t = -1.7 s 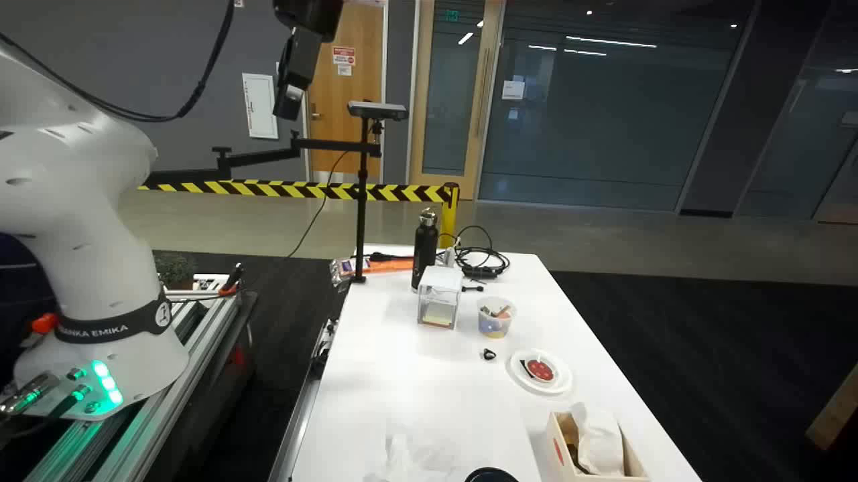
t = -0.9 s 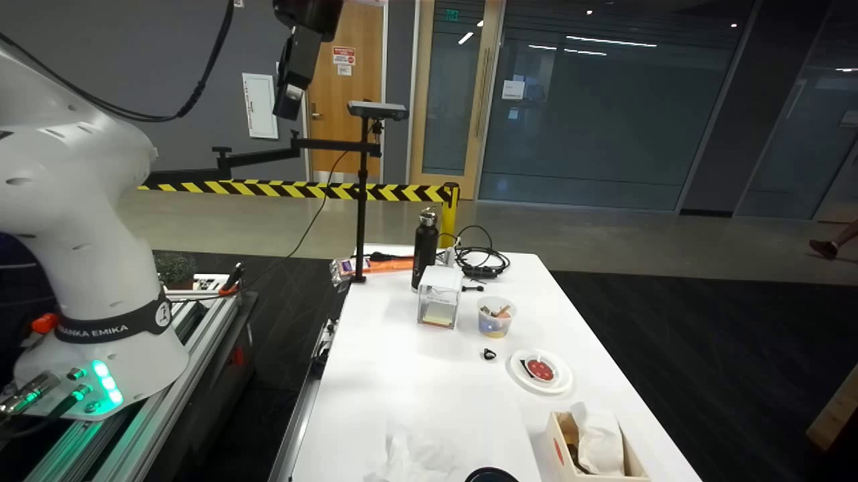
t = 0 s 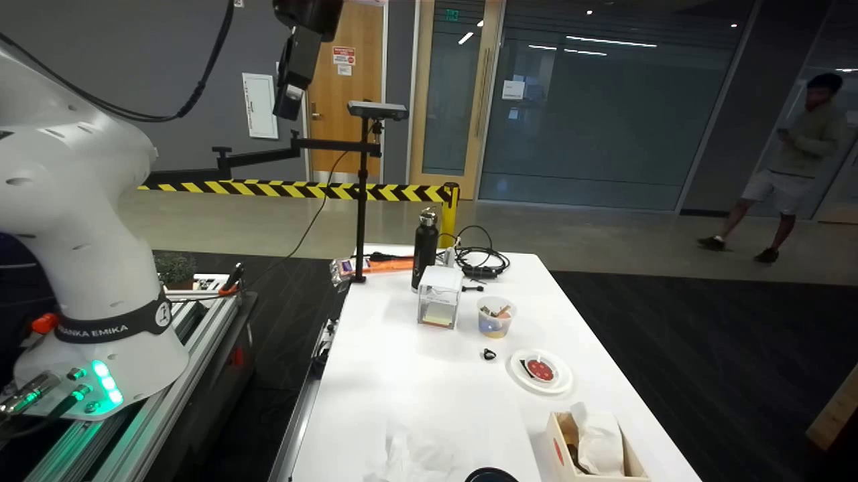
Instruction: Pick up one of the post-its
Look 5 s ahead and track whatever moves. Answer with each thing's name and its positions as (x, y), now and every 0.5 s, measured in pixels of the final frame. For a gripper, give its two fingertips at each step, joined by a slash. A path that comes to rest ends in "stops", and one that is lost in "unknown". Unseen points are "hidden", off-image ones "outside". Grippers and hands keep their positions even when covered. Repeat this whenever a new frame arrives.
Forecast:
gripper: (287, 117)/(282, 117) (287, 117)/(282, 117) (287, 117)/(282, 117) (287, 117)/(282, 117) (287, 117)/(282, 117) (295, 121)/(293, 118) (354, 136)/(360, 124) (404, 160)/(416, 143) (411, 170)/(424, 152) (440, 215)/(453, 194) (451, 243)/(461, 222)

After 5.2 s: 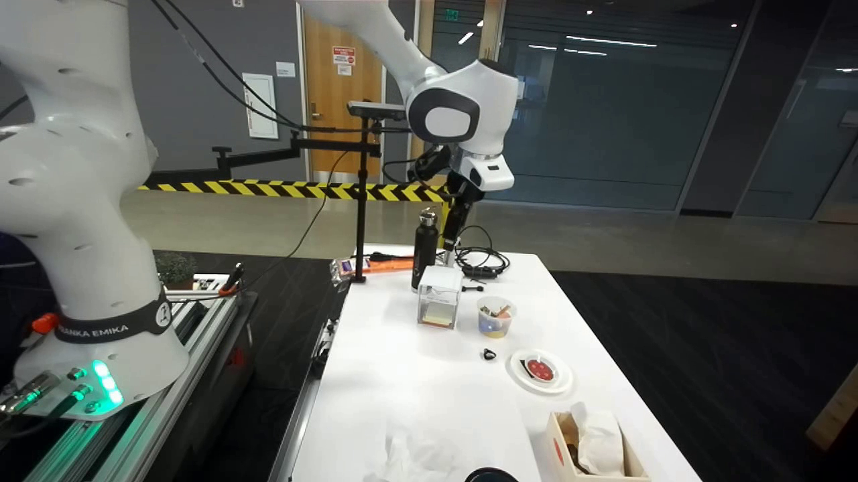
gripper: (450, 249)/(460, 228) (451, 252)/(462, 231) (421, 286)/(432, 267) (405, 300)/(415, 281) (417, 301)/(427, 282) (419, 305)/(428, 286) (424, 305)/(433, 285) (427, 301)/(436, 282) (438, 302)/(447, 282) (442, 309)/(450, 287) (430, 314)/(437, 292)

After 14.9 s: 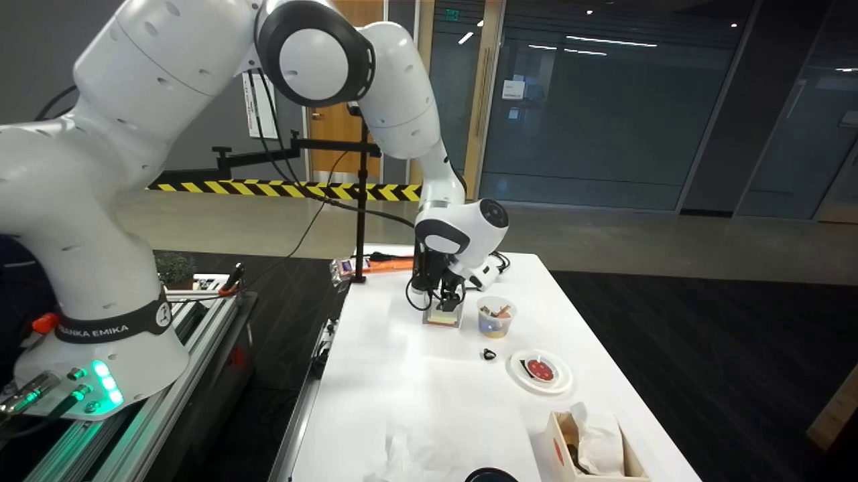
gripper: (440, 309)/(436, 281) (445, 315)/(442, 287) (445, 318)/(443, 289) (443, 320)/(441, 291) (442, 318)/(440, 290) (442, 313)/(441, 286) (441, 305)/(441, 292) (443, 305)/(443, 304) (445, 311)/(445, 311) (440, 322)/(440, 321) (439, 328)/(439, 328)

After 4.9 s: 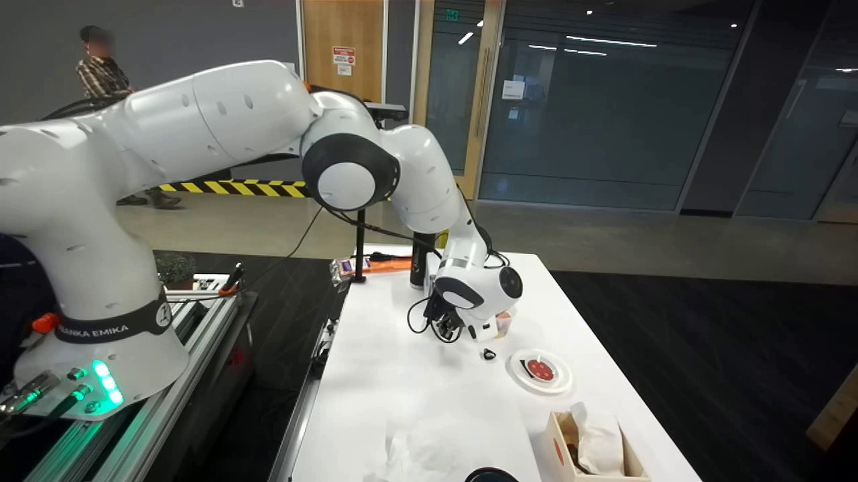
gripper: (439, 328)/(439, 328) (440, 333)/(445, 321) (446, 343)/(460, 319) (455, 352)/(473, 327) (459, 345)/(482, 322) (473, 346)/(502, 325) (460, 342)/(485, 322) (434, 321)/(448, 303) (427, 322)/(429, 300) (443, 327)/(432, 306) (466, 301)/(454, 282)

